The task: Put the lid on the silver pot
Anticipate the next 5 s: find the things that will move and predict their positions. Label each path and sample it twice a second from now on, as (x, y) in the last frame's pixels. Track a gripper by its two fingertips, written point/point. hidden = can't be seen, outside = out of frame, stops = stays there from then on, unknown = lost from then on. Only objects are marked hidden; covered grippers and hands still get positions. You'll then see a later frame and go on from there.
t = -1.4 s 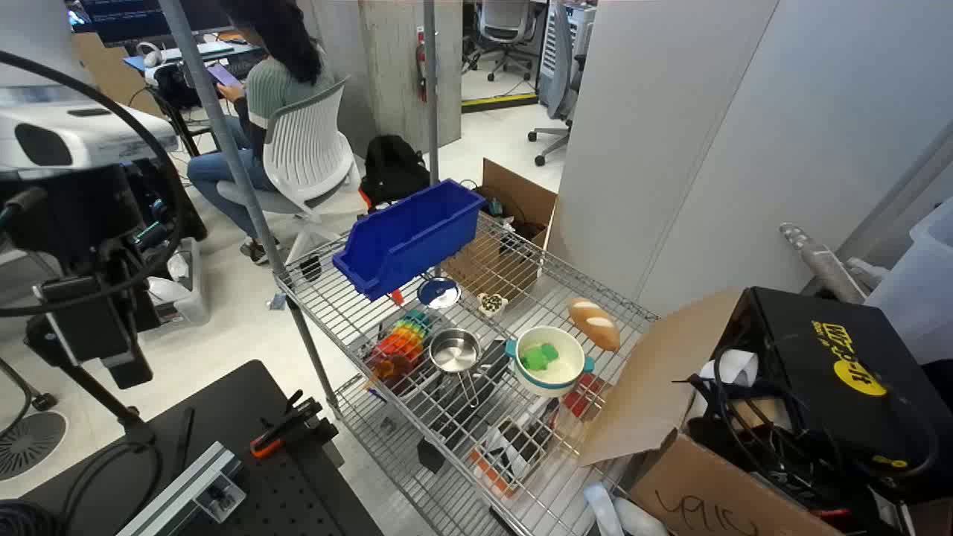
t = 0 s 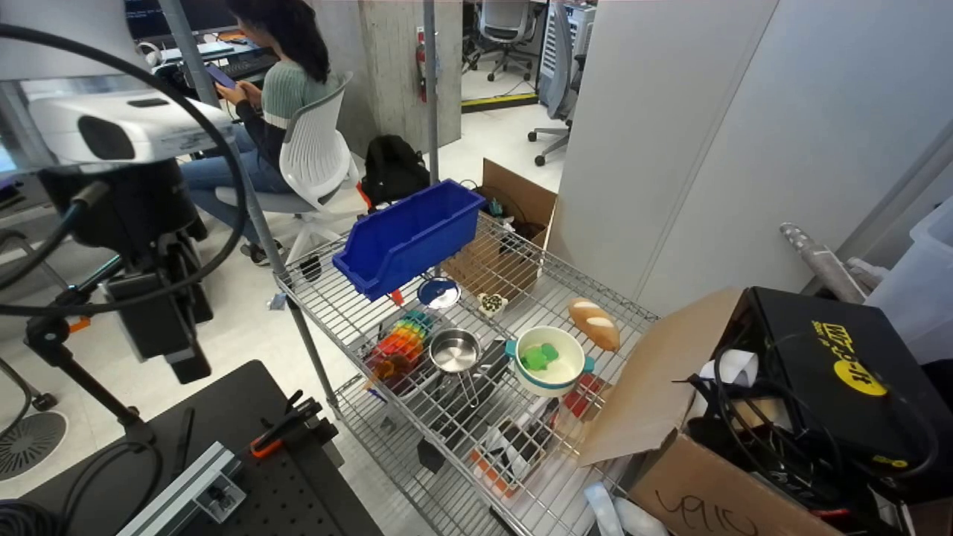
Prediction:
silver pot lid with black knob: (438, 293) (438, 293) (438, 293) (438, 293) (438, 293) (438, 293) (438, 293) (439, 295) (439, 296) (444, 290) (456, 286)
gripper: (198, 376)/(203, 323) (343, 338)/(326, 292) (397, 343)/(380, 305) (416, 325)/(407, 291) (429, 309)/(424, 277) (436, 308)/(434, 278) (438, 306)/(438, 276) (437, 303)/(438, 285) (438, 297)/(439, 291) (444, 290)/(443, 285) (454, 286)/(454, 280)

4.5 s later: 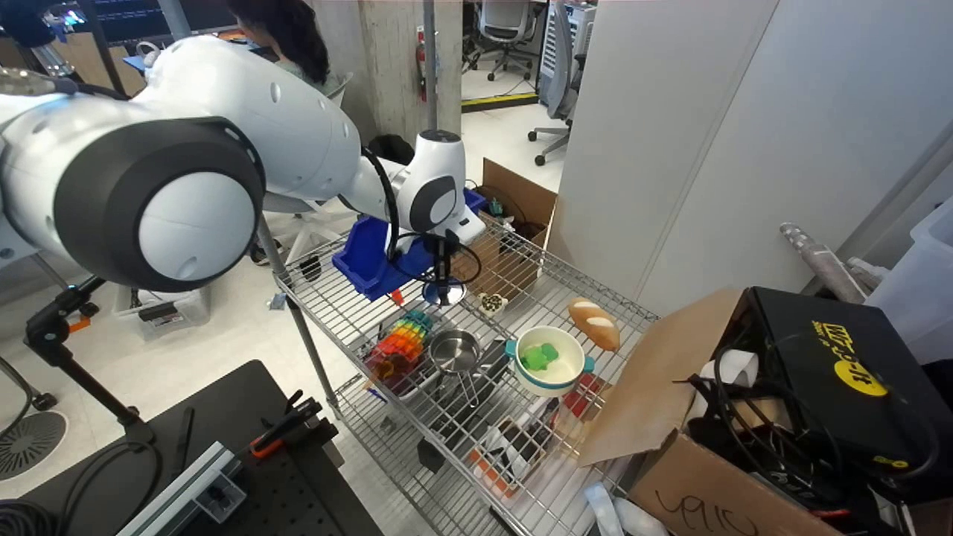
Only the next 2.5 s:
silver pot lid with black knob: (444, 290) (455, 286) (459, 319) (455, 347) stops
gripper: (443, 292)/(442, 286) (454, 285)/(453, 279) (461, 320)/(461, 313) (453, 347)/(452, 340) (450, 355)/(449, 343) (444, 354)/(441, 323)

